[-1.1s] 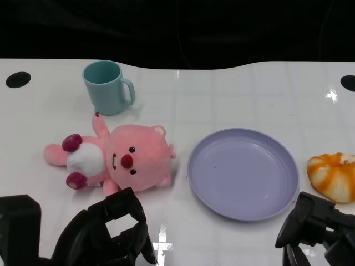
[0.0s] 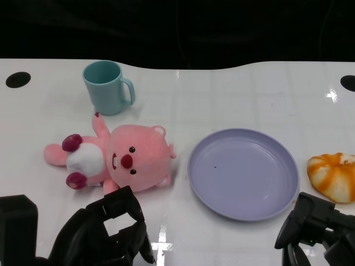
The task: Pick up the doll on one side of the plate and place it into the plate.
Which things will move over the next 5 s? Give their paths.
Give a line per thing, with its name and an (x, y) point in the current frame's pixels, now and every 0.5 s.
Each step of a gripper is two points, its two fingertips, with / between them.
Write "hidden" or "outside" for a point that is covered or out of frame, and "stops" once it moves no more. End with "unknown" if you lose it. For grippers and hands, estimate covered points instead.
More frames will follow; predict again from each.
pink plush doll: (115, 157) (115, 157) (115, 157) (115, 157) (115, 157) (115, 157) (116, 155) (117, 152) (118, 153) (121, 159) (123, 157)
left gripper: (143, 222)/(144, 220) (139, 210)/(146, 187) (137, 205)/(143, 148) (129, 199)/(134, 124) (114, 193)/(120, 118) (108, 185)/(115, 122) (106, 178)/(113, 131) (105, 172)/(110, 138) (106, 169)/(109, 142) (108, 176)/(113, 145) (108, 175)/(114, 140)

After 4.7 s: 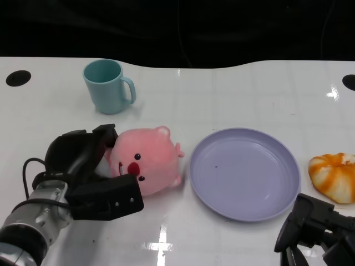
pink plush doll: (123, 163) (123, 154) (165, 142) (202, 149) (238, 157) (243, 167) (242, 169) stops
left gripper: (109, 181)/(114, 148) (107, 172)/(114, 136) (149, 159)/(156, 123) (185, 164)/(191, 128) (220, 169)/(226, 133) (235, 179)/(247, 120) (231, 182)/(248, 105) (209, 182)/(228, 119) (182, 182)/(203, 140) (156, 182)/(179, 160) (147, 193)/(167, 180)
right gripper: (291, 248)/(275, 251) (291, 247)/(275, 250) (290, 246)/(275, 249) (286, 250)/(271, 253) (282, 254)/(267, 256) (284, 253)/(269, 255) (286, 250)/(272, 253) (287, 249)/(272, 251) stops

